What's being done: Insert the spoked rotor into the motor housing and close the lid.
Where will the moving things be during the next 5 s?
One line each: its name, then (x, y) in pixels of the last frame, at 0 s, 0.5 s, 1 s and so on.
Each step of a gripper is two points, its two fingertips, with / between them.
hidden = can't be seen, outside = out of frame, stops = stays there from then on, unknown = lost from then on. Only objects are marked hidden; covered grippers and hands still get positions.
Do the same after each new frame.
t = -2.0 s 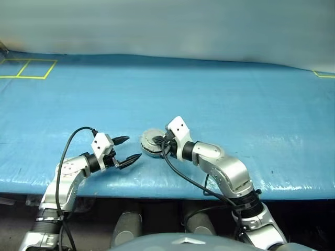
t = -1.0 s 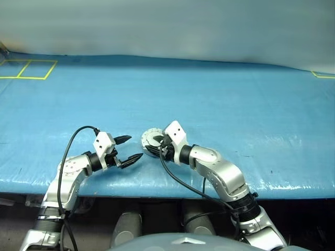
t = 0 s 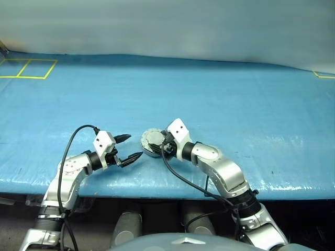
left gripper: (131, 135)/(143, 152) (130, 135)/(142, 152) (130, 135)/(142, 152) (134, 131)/(141, 139) (143, 135)/(145, 138) (144, 137)/(146, 139) (144, 138)/(146, 140) stops
right gripper: (148, 144)/(160, 132) (147, 145)/(160, 132) (146, 144)/(159, 132) (146, 144)/(159, 132) (147, 144)/(159, 132) (148, 144)/(162, 132) (151, 144)/(168, 133) (158, 139)/(173, 134) (158, 140)/(168, 140) (159, 141)/(162, 146) (160, 141)/(162, 145)

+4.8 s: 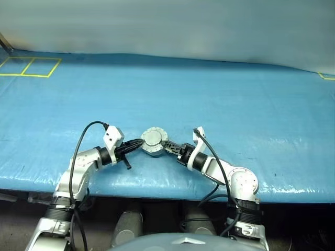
round silver lid: (154, 139) (153, 139) (158, 128) (155, 119) (148, 120) (144, 124) (144, 124) (143, 124) (124, 112) (109, 111) (105, 113)
round silver motor housing: (154, 143) (154, 142) (158, 131) (155, 122) (149, 123) (144, 126) (144, 126) (144, 126) (125, 114) (110, 114) (106, 117)
left gripper: (143, 139)/(145, 141) (142, 139)/(144, 141) (140, 129)/(144, 130) (142, 125)/(144, 123) (146, 125)/(148, 119) (148, 125)/(150, 118) (148, 125)/(151, 117) (148, 125)/(150, 117) (129, 113)/(130, 105) (114, 112)/(114, 104) (92, 108)/(100, 99)
right gripper: (160, 142)/(162, 146) (160, 140)/(162, 145) (165, 129)/(167, 134) (164, 121)/(166, 126) (159, 123)/(160, 127) (154, 126)/(156, 129) (154, 125)/(156, 129) (158, 118)/(160, 124) (162, 116)/(164, 123) (164, 117)/(167, 124) (166, 120)/(175, 123)

